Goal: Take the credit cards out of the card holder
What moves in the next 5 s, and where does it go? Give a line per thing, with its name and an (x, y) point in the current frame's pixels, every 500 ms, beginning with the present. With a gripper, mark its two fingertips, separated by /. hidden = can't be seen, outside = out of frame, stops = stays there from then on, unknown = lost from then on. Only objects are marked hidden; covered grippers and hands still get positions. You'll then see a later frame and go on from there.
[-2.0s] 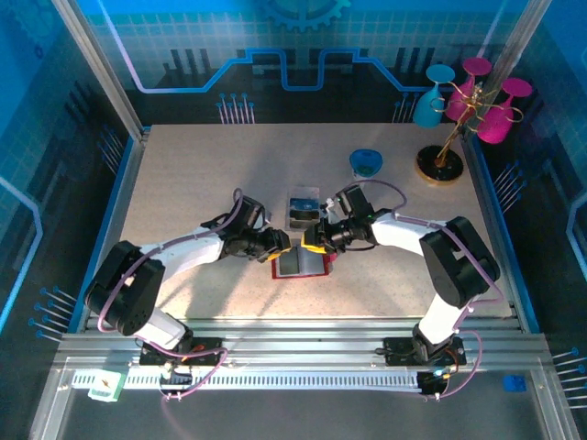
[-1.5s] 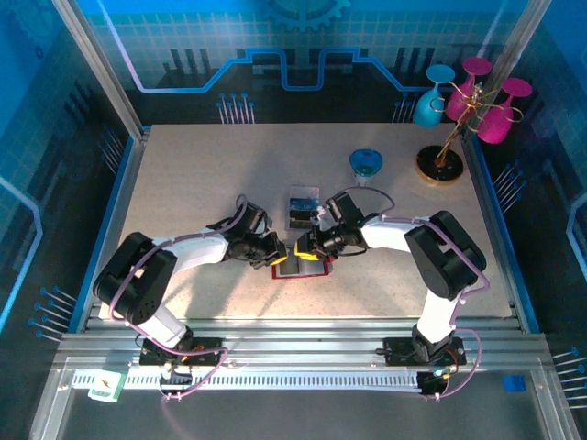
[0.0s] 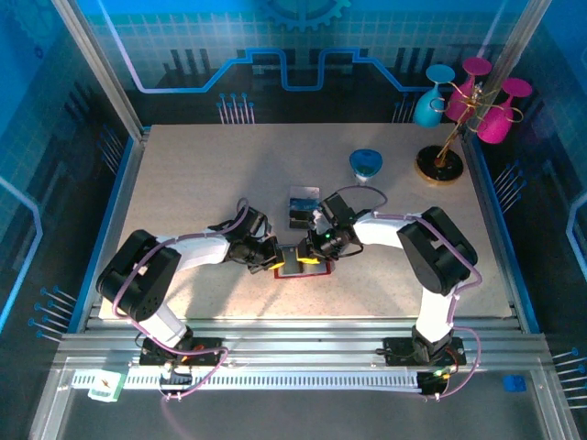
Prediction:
robot's right gripper: (298, 259)/(303, 260) (297, 254)/(302, 256) (298, 253)/(303, 255) (297, 254)/(302, 257) (298, 257)/(303, 259) (299, 257)/(302, 259) (301, 259)/(303, 260) (305, 256)/(305, 257) (312, 257)/(312, 257) stops

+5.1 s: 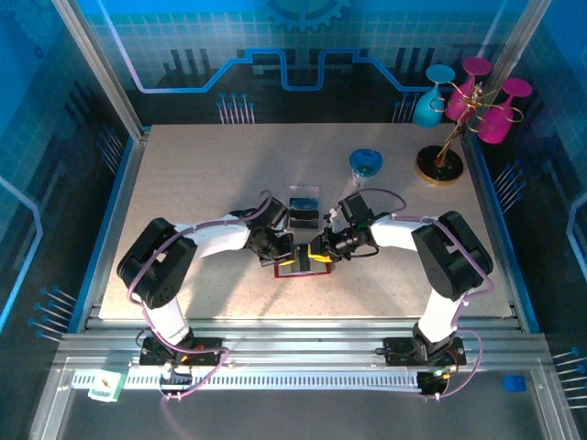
black credit card: (300, 258) (300, 258) (301, 258) (301, 258) (303, 257) (305, 253) (308, 247) (310, 240) (310, 219) (309, 208) (308, 204)
robot's left gripper: (292, 261)/(292, 261) (289, 259)/(290, 258) (290, 261)/(290, 261) (291, 261)/(291, 261) (291, 261)/(292, 261) (290, 261)/(291, 261) (287, 262)/(289, 262) (280, 249)/(287, 247) (262, 238)/(271, 233) stops
robot's right gripper: (309, 255)/(314, 257) (309, 257)/(313, 259) (307, 257)/(312, 260) (308, 257)/(311, 259) (310, 258)/(310, 258) (315, 257)/(315, 257) (316, 254)/(317, 254) (317, 240)/(317, 240) (318, 208)/(318, 208) (314, 205)/(314, 205) (311, 201)/(311, 201)

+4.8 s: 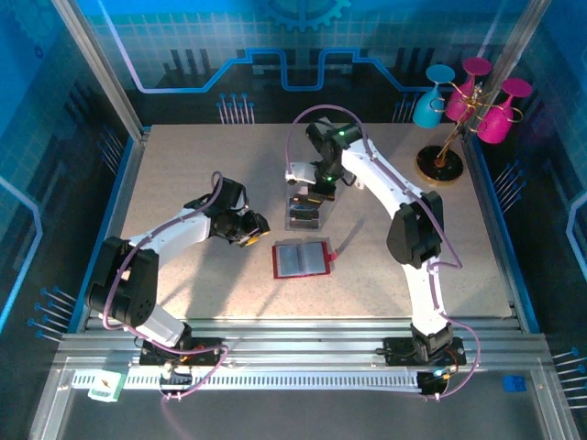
black credit card: (309, 201) (307, 209) (305, 214) stops
robot's left gripper: (258, 238)/(267, 232) (258, 237)/(267, 232) (258, 237)/(267, 232) (259, 238)/(268, 232) (270, 250)/(279, 245) (277, 251)/(286, 246) (276, 248)/(284, 244) (273, 258)/(273, 258) stops
robot's right gripper: (312, 199)/(312, 199) (310, 205)/(310, 205) (308, 214)/(308, 211) (308, 211)/(309, 204) (308, 220)/(311, 213) (310, 232)/(314, 228) (301, 233)/(304, 233) (297, 246)/(300, 247) (290, 254)/(294, 255) stops

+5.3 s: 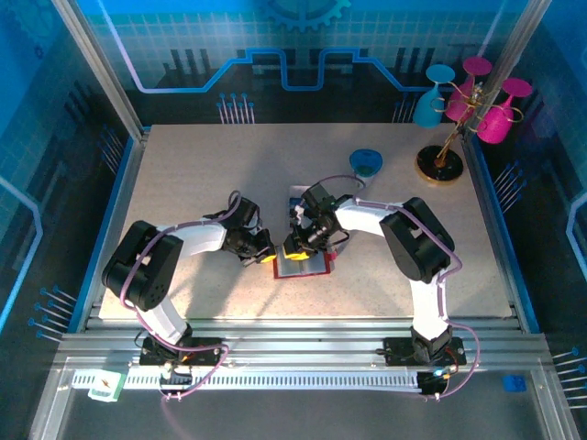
robot's left gripper: (274, 257)/(274, 257) (273, 256)/(273, 256) (272, 254)/(273, 254) (280, 245)/(286, 241) (282, 247)/(289, 243) (281, 250)/(289, 244) (287, 248)/(293, 244) (287, 251)/(294, 246) (293, 253)/(300, 248) (306, 248)/(316, 242) (315, 258)/(328, 252)
robot's right gripper: (286, 257)/(291, 258) (288, 258)/(294, 259) (290, 256)/(295, 258) (291, 256)/(295, 258) (291, 255)/(295, 258) (291, 255)/(295, 258) (293, 256)/(297, 259) (299, 247)/(304, 250) (311, 236)/(315, 239) (323, 228)/(327, 231) (337, 224)/(342, 227)

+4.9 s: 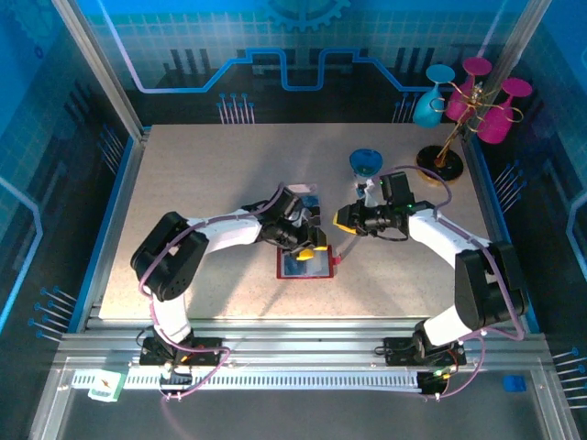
robot's left gripper: (313, 255)/(326, 249) (318, 260)/(331, 254) (318, 261)/(331, 255) (310, 246)/(322, 238) (289, 250)/(296, 246) (286, 257)/(290, 255) stops
robot's right gripper: (334, 222)/(339, 225) (341, 232)/(346, 235) (342, 232)/(347, 235) (331, 240)/(336, 243) (304, 252)/(308, 254) (303, 262)/(305, 263) (304, 262)/(307, 263) (305, 252)/(307, 254) (307, 253)/(310, 254) (306, 252)/(309, 253) (297, 254)/(302, 256)

